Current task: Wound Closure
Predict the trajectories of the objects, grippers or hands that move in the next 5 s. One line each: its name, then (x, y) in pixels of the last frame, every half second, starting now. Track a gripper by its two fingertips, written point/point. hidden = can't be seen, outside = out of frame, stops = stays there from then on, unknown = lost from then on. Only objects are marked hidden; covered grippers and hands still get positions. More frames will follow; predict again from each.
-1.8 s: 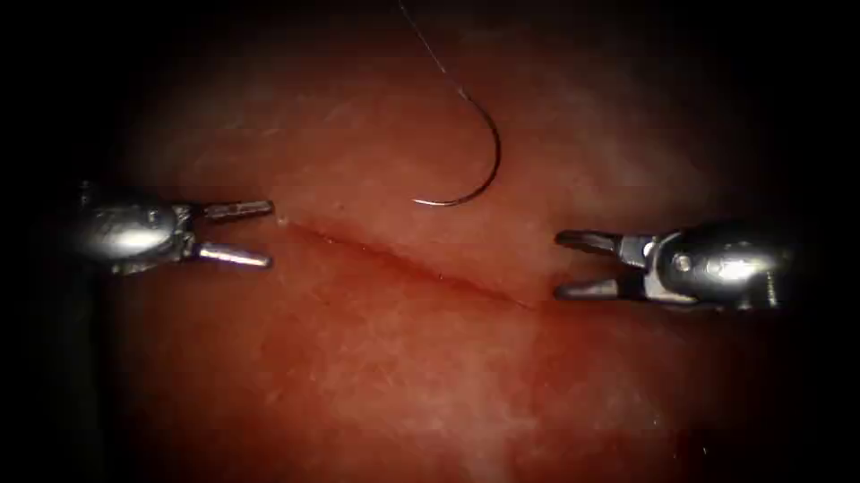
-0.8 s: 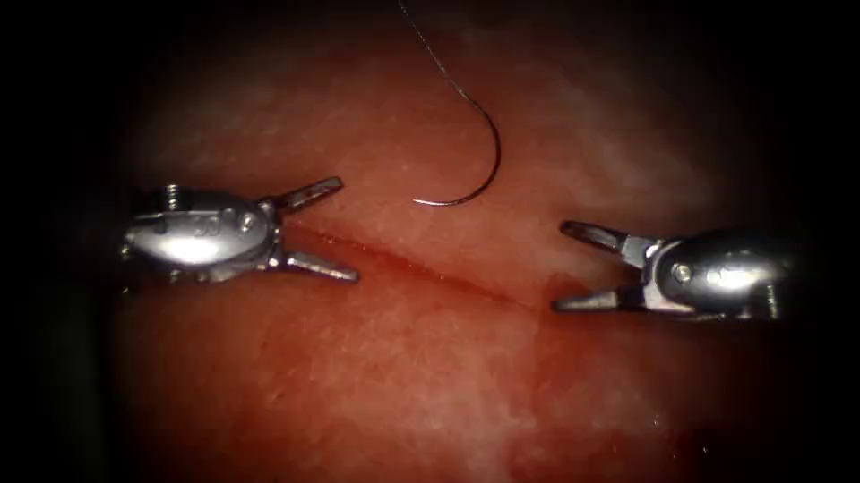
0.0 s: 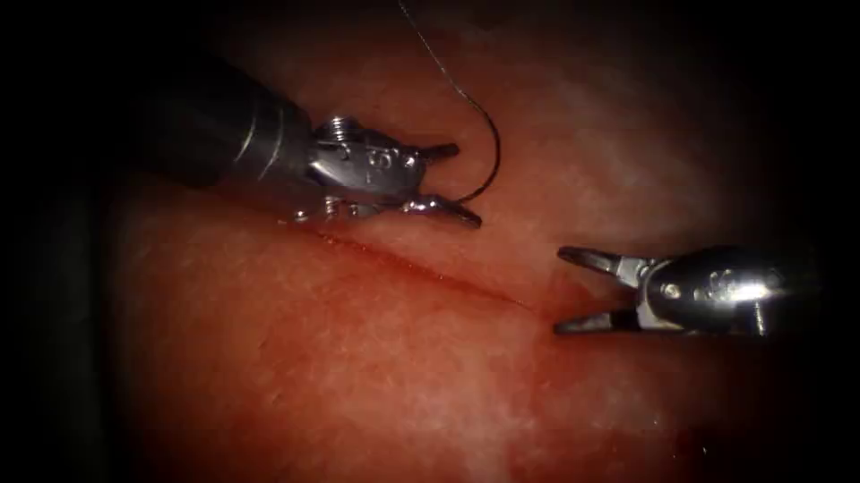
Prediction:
curved suture needle: (477, 161) (477, 161) (477, 160) (472, 159) (444, 166) (411, 183) (418, 199) (424, 213) (426, 218) (430, 219) (428, 198)
left gripper: (457, 149)/(481, 223) (455, 162)/(473, 225) (453, 178)/(464, 222) (450, 198)/(451, 206) (418, 205)/(419, 213) (379, 228)/(381, 238) (381, 246)/(383, 257) (385, 256)/(388, 268) (389, 259)/(392, 271) (382, 236)/(386, 281) (346, 187)/(393, 319)
right gripper: (559, 251)/(554, 329) (562, 249)/(557, 323) (564, 247)/(559, 319) (563, 243)/(557, 315) (561, 220)/(546, 285) (540, 173)/(511, 214) (499, 154)/(461, 190) (470, 140)/(425, 175) (449, 134)/(417, 160) (438, 134)/(432, 146) (436, 105)/(431, 117)

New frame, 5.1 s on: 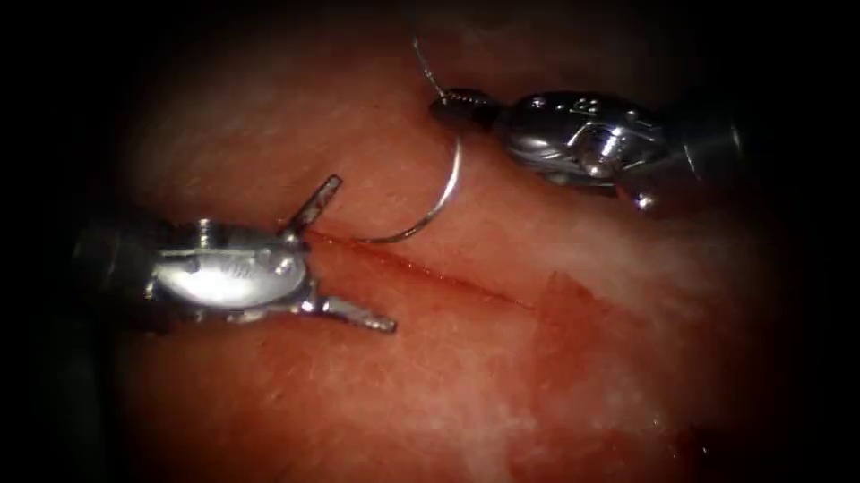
curved suture needle: (427, 192) (435, 220) (430, 215) (420, 212) (417, 209) (415, 206) (414, 203) (416, 205) (418, 205) (406, 202) (392, 198)
left gripper: (337, 177)/(395, 327) (351, 149)/(375, 259) (378, 167)/(402, 253) (397, 177)/(425, 252) (413, 186)/(434, 241) (428, 197)/(440, 228) (443, 207)/(446, 215) (445, 202)/(447, 211) (445, 199)/(447, 210) (406, 210)/(418, 244) (357, 224)/(382, 287)
right gripper: (435, 98)/(430, 110) (430, 126)/(424, 146) (416, 124)/(415, 145) (403, 119)/(402, 141) (405, 112)/(398, 154) (412, 104)/(396, 170) (418, 97)/(394, 186) (413, 99)/(389, 174) (419, 112)/(405, 154) (405, 118)/(395, 150) (385, 121)/(378, 149)

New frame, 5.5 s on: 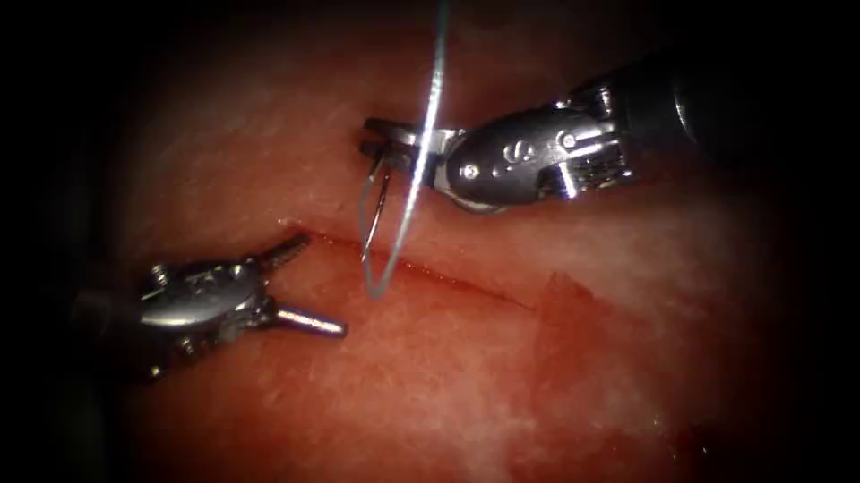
curved suture needle: (378, 193) (365, 180) (337, 172) (331, 175) (328, 180) (328, 183) (327, 188) (322, 211) (325, 245) (334, 252) (339, 249)
left gripper: (308, 237)/(345, 330) (337, 274)/(370, 349) (344, 282)/(368, 345) (343, 285)/(367, 343) (342, 288)/(362, 332) (338, 286)/(355, 324) (339, 287)/(353, 322) (336, 285)/(349, 319) (326, 284)/(338, 313) stops
right gripper: (365, 123)/(361, 148) (352, 113)/(349, 136) (322, 115)/(320, 136) (314, 120)/(312, 139) (311, 124)/(309, 142) (310, 127)/(309, 144) (310, 132)/(310, 149) (304, 158)/(303, 174) (303, 201)/(302, 217) (314, 212)/(314, 227) (324, 211)/(323, 225)

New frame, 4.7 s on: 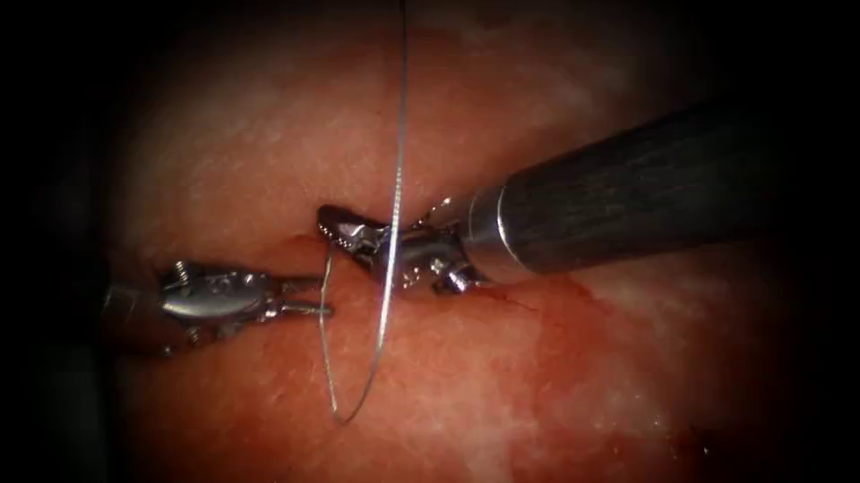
curved suture needle: (337, 250) (341, 244) (348, 226) (361, 209) (362, 198) (364, 188) (370, 173) (370, 169) (364, 170) (359, 170) (351, 179)
left gripper: (322, 283)/(333, 311) (324, 283)/(334, 311) (327, 282)/(337, 312) (333, 284)/(345, 312) (337, 286)/(348, 312) stops
right gripper: (320, 211)/(318, 225) (327, 208)/(325, 224) (339, 195)/(334, 214) (351, 178)/(347, 197) (352, 164)/(348, 183) (353, 150)/(349, 169) (360, 130)/(355, 149) (363, 118)/(357, 136) (358, 110)/(352, 126) (353, 102)/(347, 117) (339, 119)/(333, 133)

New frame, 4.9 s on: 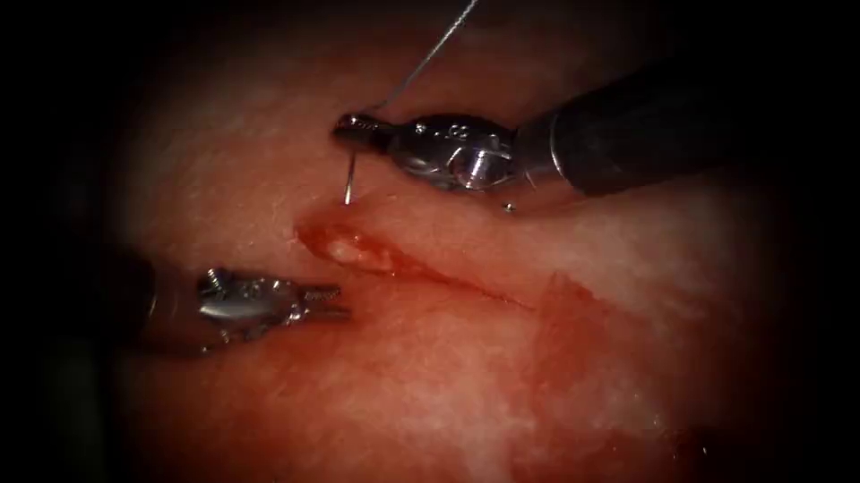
curved suture needle: (351, 180) (351, 177) (348, 193) (340, 230) (339, 255) (342, 242) (345, 225) (345, 240) (348, 256) (349, 244) (349, 236)
left gripper: (339, 291)/(351, 314) (337, 293)/(349, 314) (337, 293)/(349, 316) (337, 295)/(347, 317) (335, 292)/(344, 315) (335, 290)/(344, 313) (333, 290)/(344, 313) (332, 291)/(345, 313) (333, 287)/(347, 314) (345, 280)/(350, 329) (351, 270)/(351, 331)
right gripper: (340, 119)/(333, 133) (336, 118)/(331, 131) (333, 139)/(328, 152) (320, 185)/(314, 197) (329, 202)/(304, 238) (336, 178)/(309, 227) (320, 150)/(314, 165) (318, 176)/(312, 190) (325, 189)/(318, 204) (386, 170)/(370, 203) (422, 162)/(399, 208)

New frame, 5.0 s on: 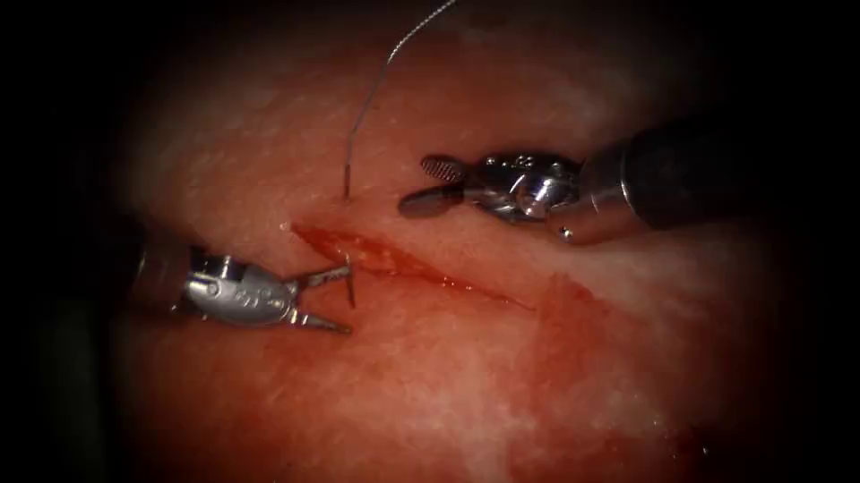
curved suture needle: (349, 236) (347, 244) (341, 263) (335, 317) (324, 266) (329, 205) (367, 231) (371, 233) (365, 236) (379, 239) (392, 241)
left gripper: (351, 270)/(351, 331) (368, 271)/(371, 320) (372, 282)/(376, 305) (367, 350)/(365, 369) (361, 306)/(363, 331) (367, 251)/(368, 279) (403, 282)/(406, 309) (407, 288)/(408, 314) (402, 290)/(404, 314) (355, 286)/(357, 304) (309, 281)/(309, 294)
right gripper: (422, 162)/(399, 208) (421, 166)/(398, 210) (418, 168)/(395, 213) (408, 178)/(387, 225) (410, 199)/(383, 240) (403, 197)/(384, 236) (380, 204)/(370, 233) (348, 195)/(341, 223) (341, 205)/(337, 216) (358, 194)/(355, 208) (376, 183)/(373, 200)

